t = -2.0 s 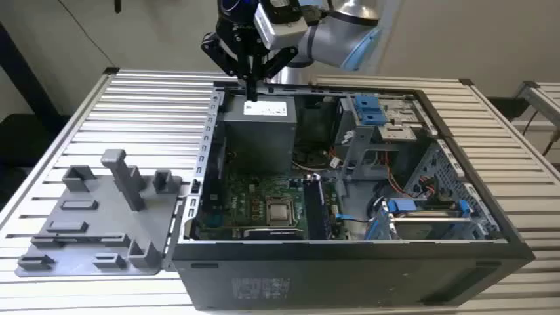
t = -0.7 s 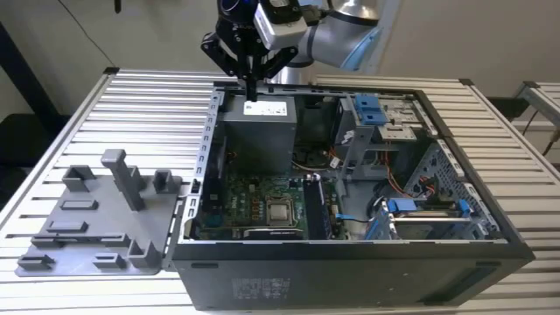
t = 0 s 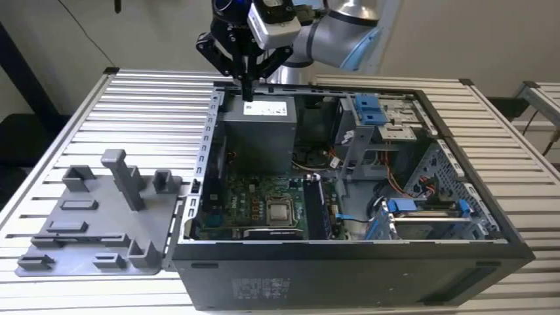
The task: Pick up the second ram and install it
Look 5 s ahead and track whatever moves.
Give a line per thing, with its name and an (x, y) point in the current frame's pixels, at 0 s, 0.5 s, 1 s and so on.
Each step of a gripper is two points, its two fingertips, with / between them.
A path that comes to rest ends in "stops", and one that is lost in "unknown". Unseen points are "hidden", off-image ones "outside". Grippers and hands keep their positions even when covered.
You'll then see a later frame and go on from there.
gripper: (248, 97)/(248, 97) (244, 97)/(243, 97) (238, 97)/(238, 97) (233, 97)/(232, 97) (226, 97)/(226, 97) (220, 97)/(220, 97) (214, 97)/(214, 97) (209, 97)/(208, 97) (203, 97)/(203, 97) (197, 97)/(197, 97) (191, 97)/(190, 97)

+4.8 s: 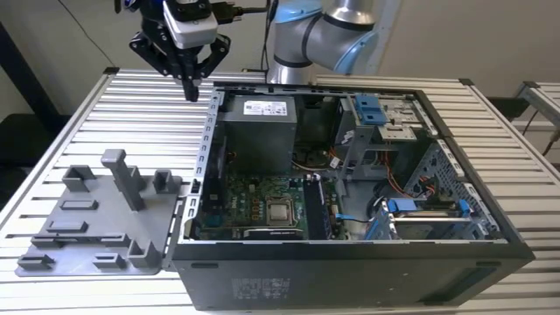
gripper: (193, 97)/(193, 97) (187, 97)/(187, 97) (183, 97)/(182, 97) (179, 97)/(178, 97) (175, 97)/(174, 97) (170, 97)/(170, 97) (165, 97)/(164, 97) (160, 97)/(159, 97) (153, 97)/(153, 97) (146, 98)/(146, 98) (138, 98)/(137, 98)

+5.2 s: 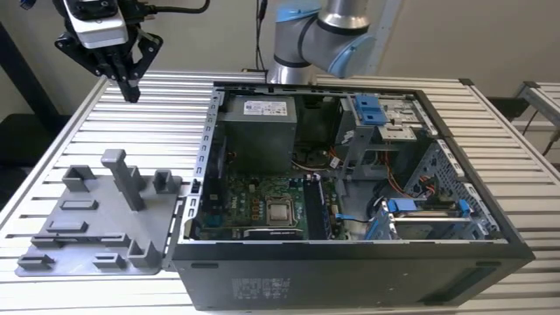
gripper: (134, 98)/(134, 98) (126, 98)/(125, 98) (119, 99)/(118, 99) (111, 99)/(111, 99) (104, 99)/(104, 99) (96, 100)/(95, 100) (85, 100)/(85, 100) (76, 101)/(76, 101) (67, 101)/(66, 101) (60, 101)/(60, 101) (60, 101)/(60, 101)

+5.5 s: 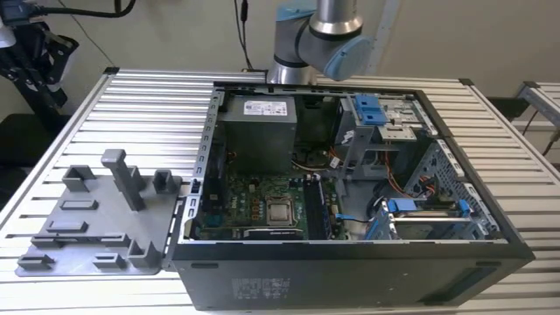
gripper: (59, 103)/(59, 103) (59, 106)/(59, 106) (58, 111)/(58, 111) (55, 116)/(54, 116) (50, 124)/(49, 124) (45, 131)/(45, 131) (40, 139)/(39, 139) (34, 147)/(34, 147) stops

